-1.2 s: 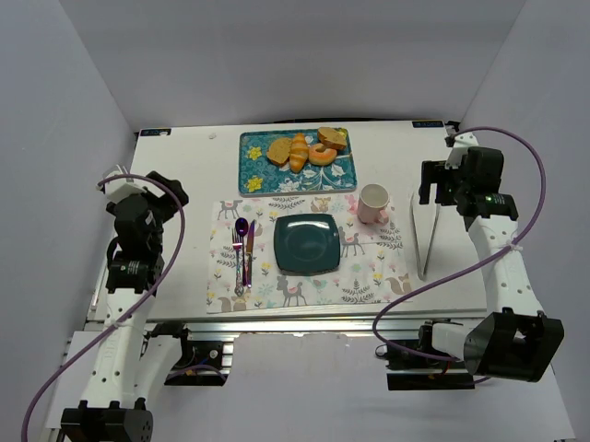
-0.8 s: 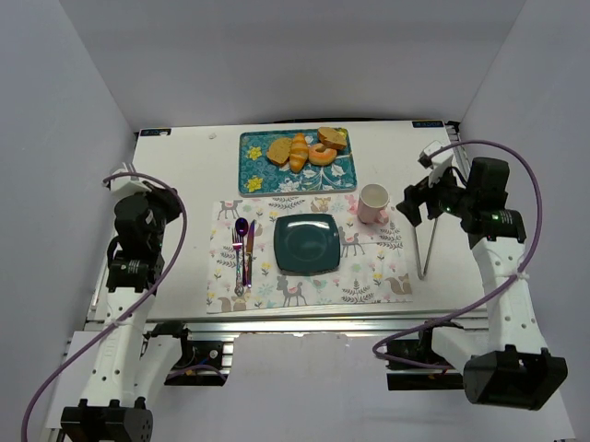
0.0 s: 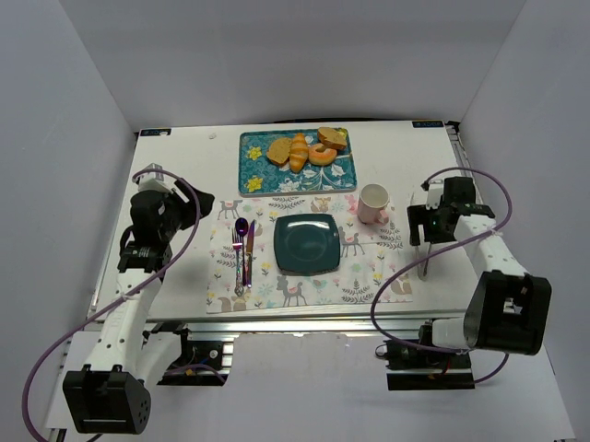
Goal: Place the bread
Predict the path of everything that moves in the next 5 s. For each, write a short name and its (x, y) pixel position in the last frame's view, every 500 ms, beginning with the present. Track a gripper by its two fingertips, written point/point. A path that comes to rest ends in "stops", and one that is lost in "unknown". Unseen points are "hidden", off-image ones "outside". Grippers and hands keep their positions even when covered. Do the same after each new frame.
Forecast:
metal tongs: (424, 234) (424, 234) (423, 223) (423, 187) (391, 172) (361, 165) (355, 157) (354, 155) (352, 153) (350, 154) (344, 205)
bread slice: (332, 138) (332, 138) (332, 138) (332, 138) (332, 138) (332, 138) (332, 138) (331, 138) (330, 136) (322, 132) (307, 185)
robot's right gripper: (412, 242)/(439, 239) (412, 248)/(435, 248) (422, 242)/(423, 242) (421, 191)/(430, 188) (396, 179)/(405, 174) (358, 171)/(363, 164) (359, 161)/(365, 152) (355, 160)/(361, 151) (356, 158)/(360, 153) (359, 151)/(361, 149) (357, 222)/(358, 219)

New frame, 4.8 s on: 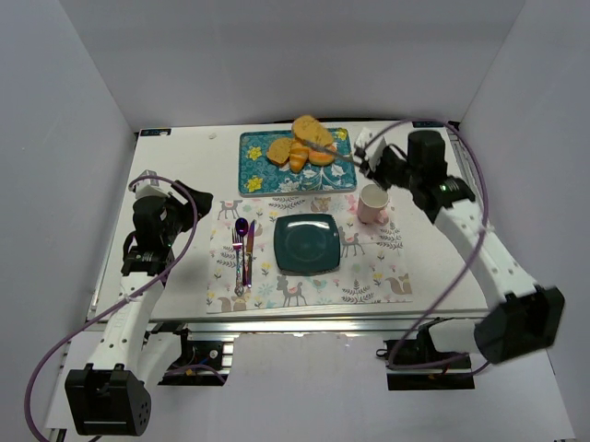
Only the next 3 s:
metal tongs: (347, 158) (342, 236) (342, 253) (344, 224) (411, 195) (421, 222) (424, 227)
bread slice: (313, 132) (304, 221) (307, 240) stops
robot's left gripper: (193, 207)/(210, 194) (194, 207)/(211, 195) (195, 210)/(212, 198) (195, 210)/(211, 197) (212, 205)/(215, 203) (222, 213)/(235, 207) (220, 212)/(234, 205)
robot's right gripper: (360, 169)/(361, 166) (360, 247)/(360, 244) (360, 264)/(362, 250) (357, 243)/(358, 238) (423, 178)/(426, 178) (417, 234)/(433, 233) (427, 210)/(455, 206)

